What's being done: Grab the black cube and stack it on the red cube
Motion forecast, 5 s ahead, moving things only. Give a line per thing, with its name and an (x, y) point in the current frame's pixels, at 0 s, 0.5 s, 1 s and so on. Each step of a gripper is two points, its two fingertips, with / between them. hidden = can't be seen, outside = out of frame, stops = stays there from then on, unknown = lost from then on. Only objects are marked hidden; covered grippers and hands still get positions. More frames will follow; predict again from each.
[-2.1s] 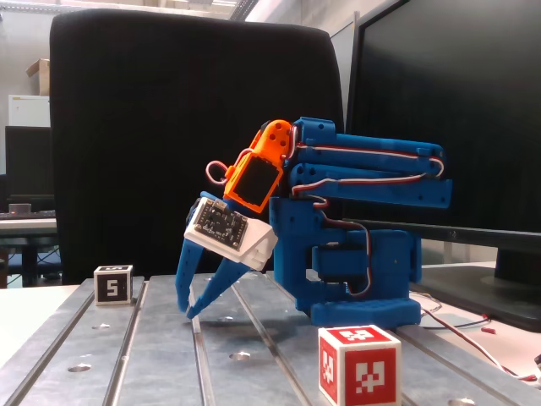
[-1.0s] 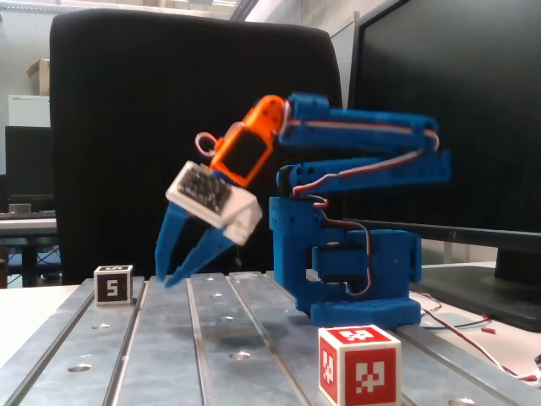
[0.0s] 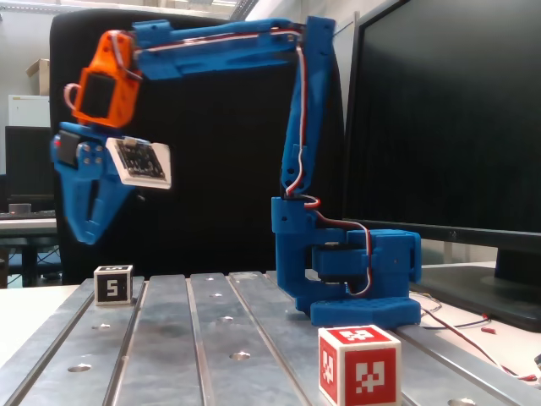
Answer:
gripper: (96, 248)/(96, 248) (92, 244)/(92, 244) (110, 248)/(110, 248) (108, 250)/(108, 250) (107, 257)/(103, 263) (116, 257)/(110, 265) (112, 269)/(107, 278) (115, 274)/(109, 283) (119, 285)/(113, 296) (123, 293)/(118, 304) (122, 293)/(118, 305)

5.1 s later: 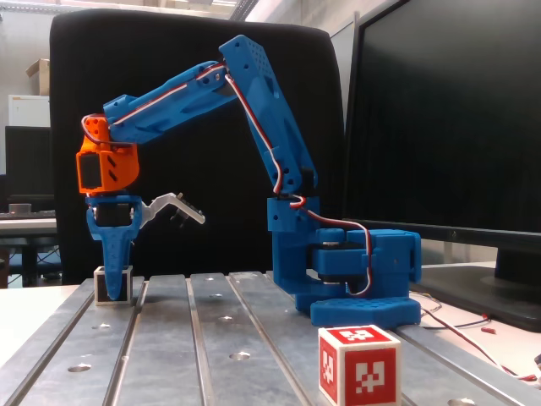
black cube with white markings: (113, 285) (113, 285) (113, 285) (113, 285) (114, 284) (115, 283) (94, 253) (61, 216) (79, 218) (174, 235) (253, 261)
gripper: (122, 293)/(118, 305) (123, 294)/(119, 303) (123, 294)/(119, 303) (123, 294)/(120, 303) (123, 294)/(120, 301) (124, 294)/(121, 301) (116, 269)/(112, 275) (91, 236)/(75, 241) (101, 236)/(72, 244) (163, 251)/(138, 265) (226, 275)/(210, 297)

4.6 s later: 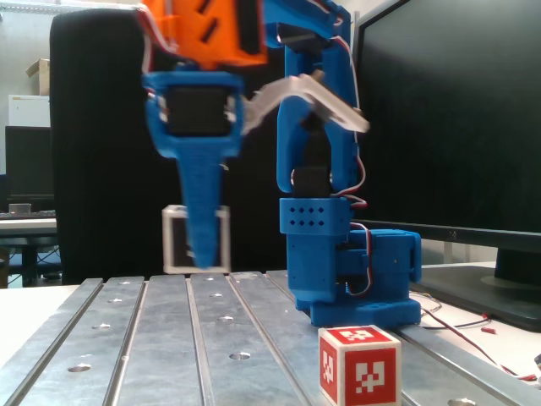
black cube with white markings: (196, 239) (267, 266) (327, 287) (336, 286) (347, 289) (352, 294) (349, 299) (350, 304) stops
gripper: (177, 258)/(153, 275) (233, 278)/(218, 301) (257, 311)/(245, 340) (259, 312)/(247, 336) (266, 314)/(256, 339) (264, 320)/(252, 345) (267, 328)/(255, 357) (267, 331)/(256, 359) (267, 331)/(256, 359) (269, 328)/(248, 379) (264, 300)/(240, 348)

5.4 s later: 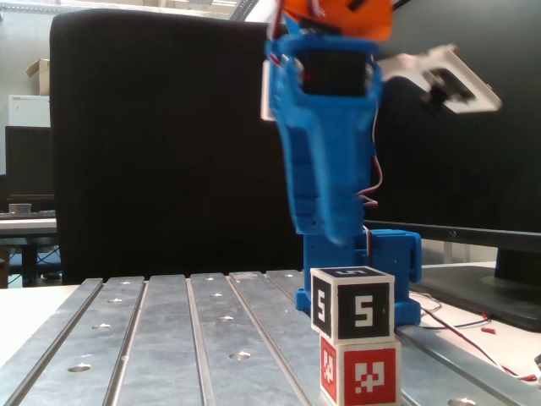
gripper: (237, 246)/(203, 275) (158, 227)/(77, 240) (133, 227)/(52, 234) (117, 251)/(91, 251) (130, 276)/(109, 269) (141, 273)/(134, 269) (139, 268)/(139, 268) (144, 270)/(144, 270) (163, 286)/(163, 286) (177, 295)/(177, 295) (182, 298)/(182, 298)

